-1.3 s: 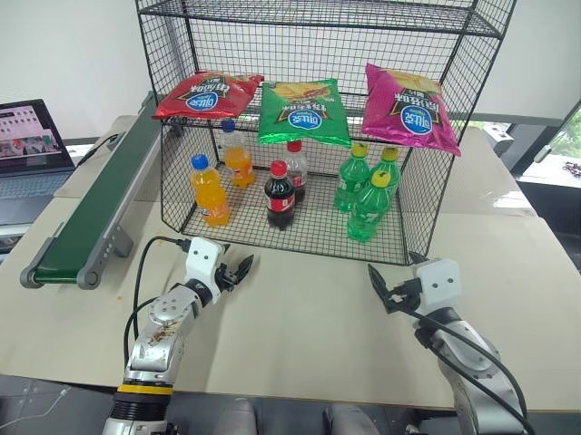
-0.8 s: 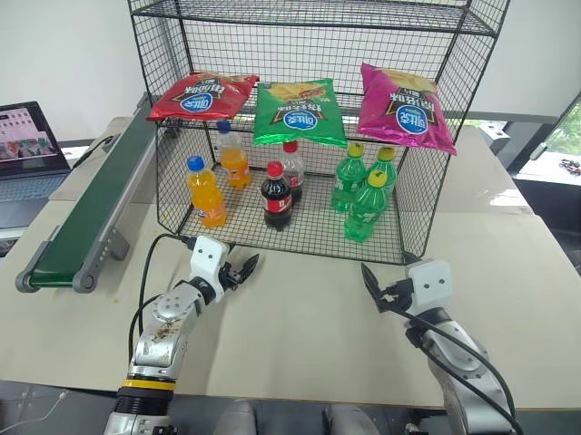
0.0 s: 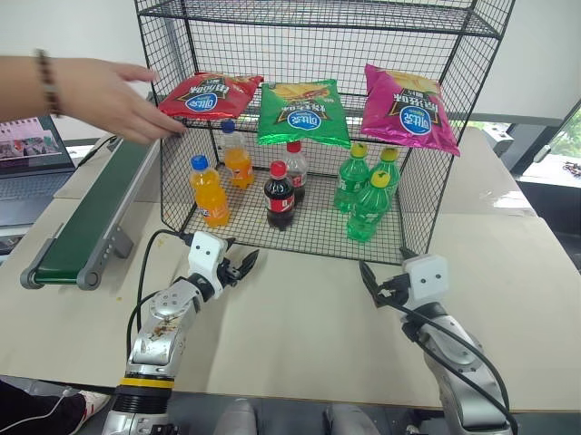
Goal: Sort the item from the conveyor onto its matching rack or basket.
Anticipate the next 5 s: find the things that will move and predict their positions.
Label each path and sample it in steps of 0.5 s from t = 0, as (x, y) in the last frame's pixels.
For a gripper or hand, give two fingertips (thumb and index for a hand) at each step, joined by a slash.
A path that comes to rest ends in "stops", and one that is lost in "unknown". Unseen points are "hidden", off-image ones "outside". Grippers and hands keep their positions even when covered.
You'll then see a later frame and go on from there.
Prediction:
red chip bag: (207, 95) (186, 96) (159, 108) (130, 122) (116, 146) (98, 173) (77, 206) (54, 245) (42, 263) (66, 226) (168, 82)
left gripper: (235, 238)/(259, 249) (231, 239)/(255, 251) (226, 241)/(249, 251) (214, 246)/(239, 254) (130, 249)/(141, 255) (47, 265)/(55, 269) (15, 272)/(26, 271) (20, 271)/(27, 273) (19, 276)/(23, 281) (76, 214)/(79, 220) (163, 53)/(167, 63)
right gripper: (359, 260)/(400, 247) (357, 259)/(398, 246) (355, 256)/(395, 243) (349, 255)/(386, 238) (304, 263)/(327, 226) (278, 272)/(288, 222) (266, 272)/(267, 212) (259, 264)/(261, 201) (258, 261)/(261, 198) (268, 239)/(282, 185) (281, 170)/(318, 123)
human hand: (157, 75)/(185, 129) (156, 97)/(167, 118) (129, 108)/(139, 129) (89, 119)/(95, 143) outside outside outside outside outside outside outside

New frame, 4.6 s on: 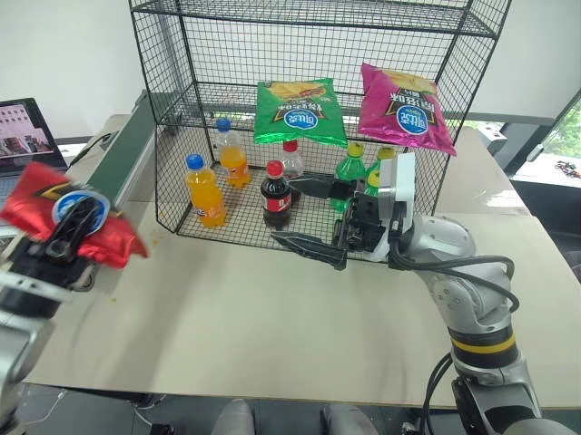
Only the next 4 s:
red chip bag: (73, 217) (169, 86) (179, 101) (200, 87) (196, 109) (204, 98) (207, 91) (205, 89) (203, 88)
left gripper: (91, 198)/(93, 205) (168, 61)/(171, 70) (186, 87)/(188, 95) (192, 66)/(195, 74) (182, 102)/(184, 109) (198, 92)/(200, 98) (201, 74)/(204, 90) (200, 135)/(215, 148) (200, 215)/(230, 223)
right gripper: (271, 234)/(287, 182) (282, 169)/(321, 122) (289, 162)/(332, 119) (289, 162)/(333, 120) (289, 162)/(334, 119) (289, 160)/(335, 122) (290, 159)/(337, 122) (312, 196)/(356, 169) (339, 243)/(379, 227)

